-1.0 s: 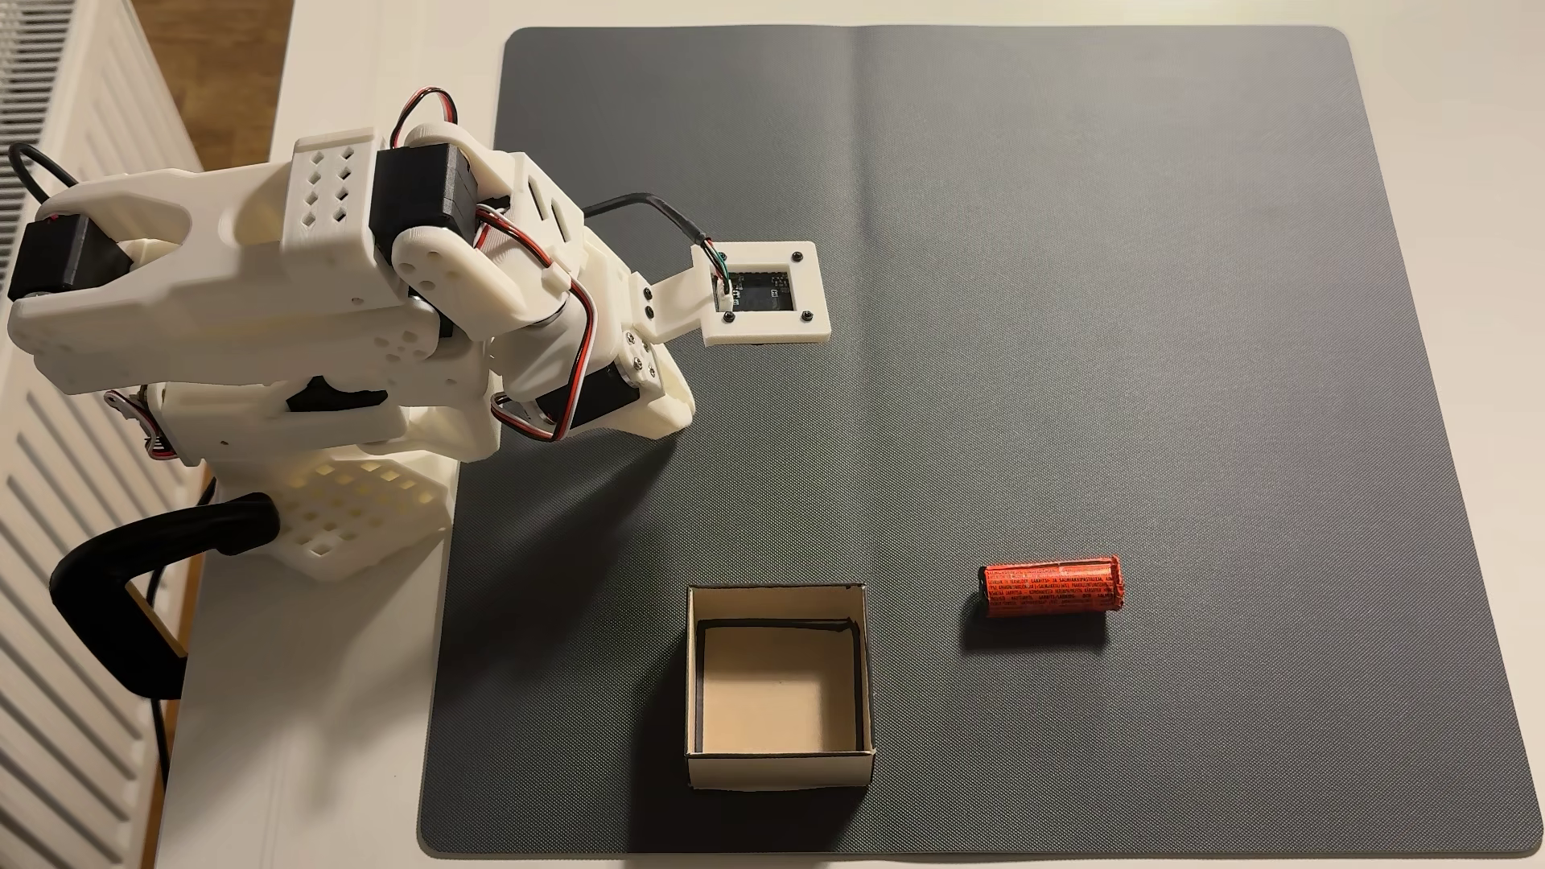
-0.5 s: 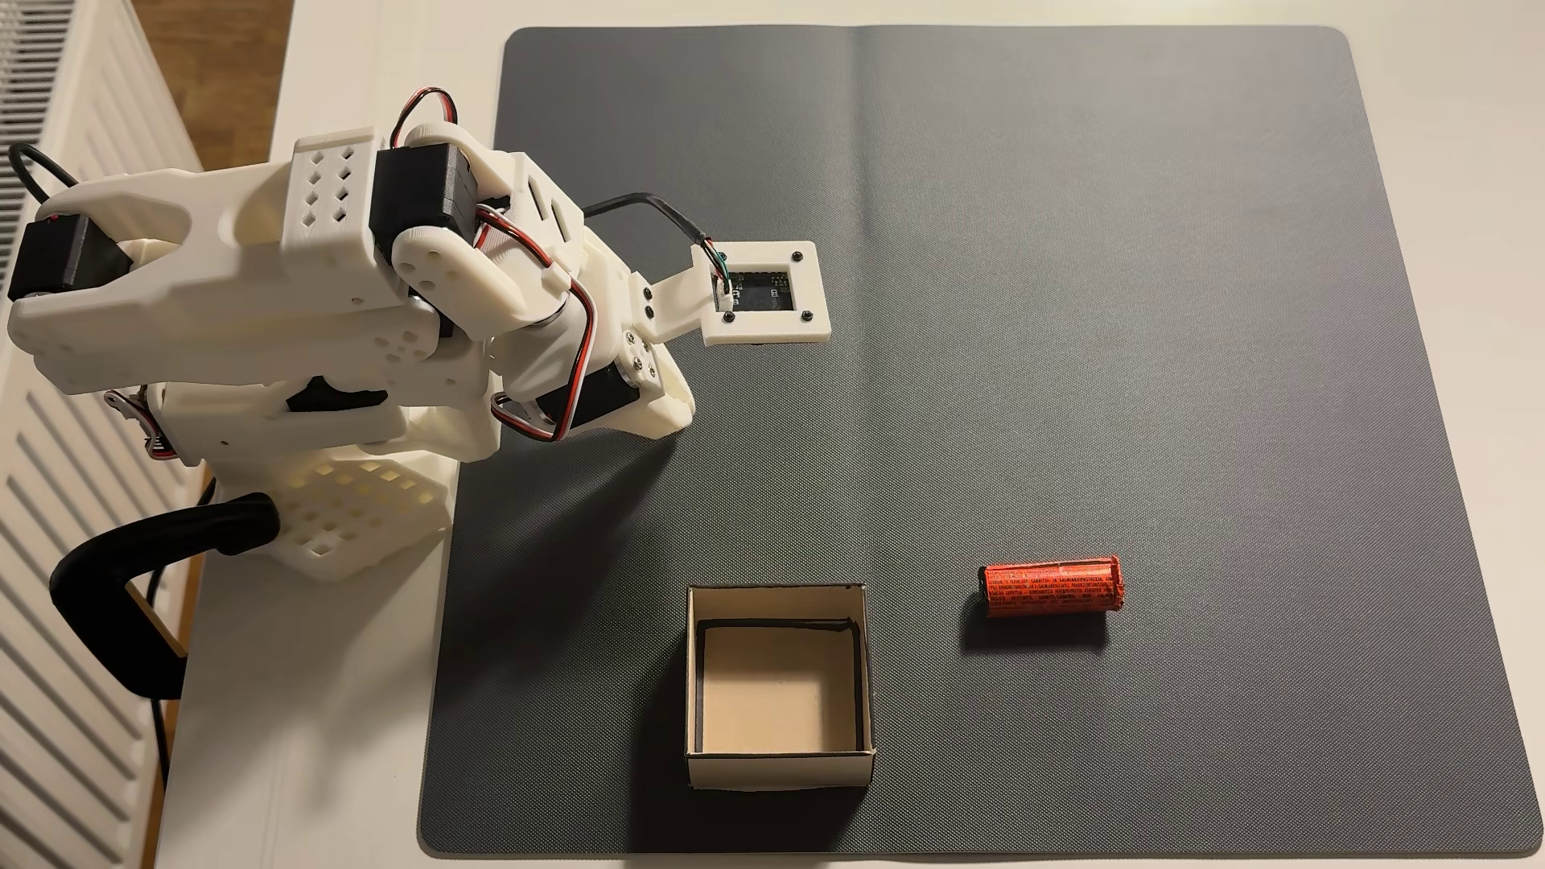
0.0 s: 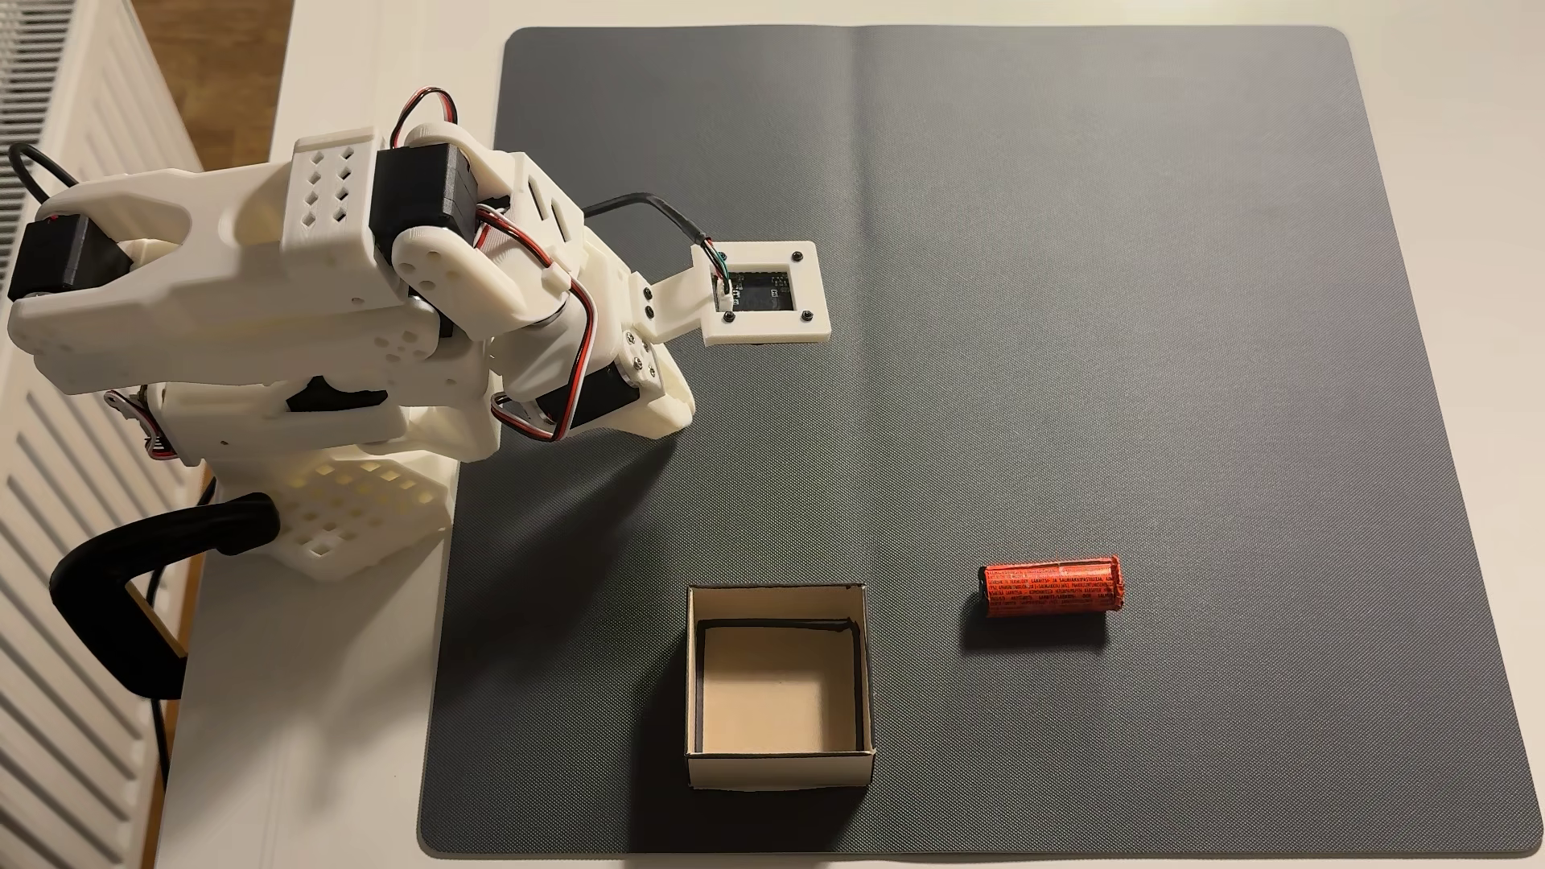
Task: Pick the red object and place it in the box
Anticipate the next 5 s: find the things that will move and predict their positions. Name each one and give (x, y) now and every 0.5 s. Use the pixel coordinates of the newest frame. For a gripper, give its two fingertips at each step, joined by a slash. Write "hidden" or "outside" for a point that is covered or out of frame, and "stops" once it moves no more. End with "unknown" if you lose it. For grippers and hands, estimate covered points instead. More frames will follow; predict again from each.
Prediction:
red cylindrical packet: (1050, 587) (1050, 587) (1050, 587) (1050, 587) (1050, 587) (1050, 587) (1050, 587) (1048, 560) (1075, 518) (1014, 447) (826, 558)
gripper: (725, 434)/(725, 434) (733, 423)/(733, 423) (774, 405)/(774, 405) (948, 441)/(947, 442) (1035, 524)/(932, 524) (1056, 552)/(954, 552) (1061, 573)/(961, 572) (1065, 580)/(1036, 579) (1088, 574)/(1058, 575) (1042, 479)/(1010, 488) (865, 583)/(837, 592)

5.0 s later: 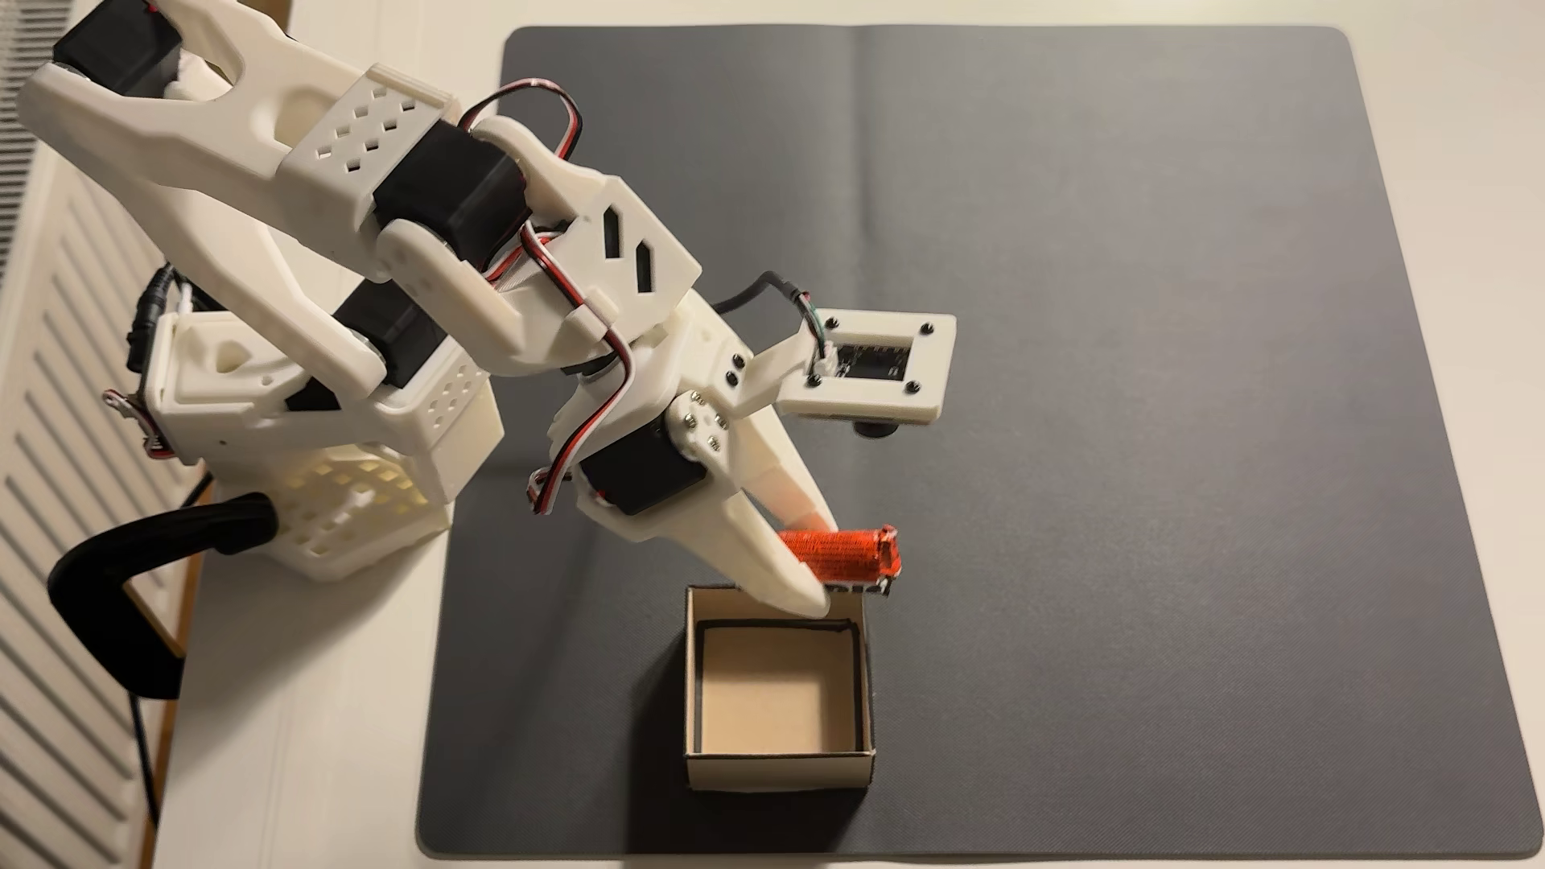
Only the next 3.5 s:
red cylindrical packet: (826, 558) (792, 589) (802, 721) stops
gripper: (865, 583)/(837, 592) (829, 608)/(800, 619) (843, 589)/(810, 597) (894, 445)/(893, 445) (857, 342)/(857, 342) (820, 413)/(820, 413) (733, 451)/(733, 451) (730, 451)/(730, 451)

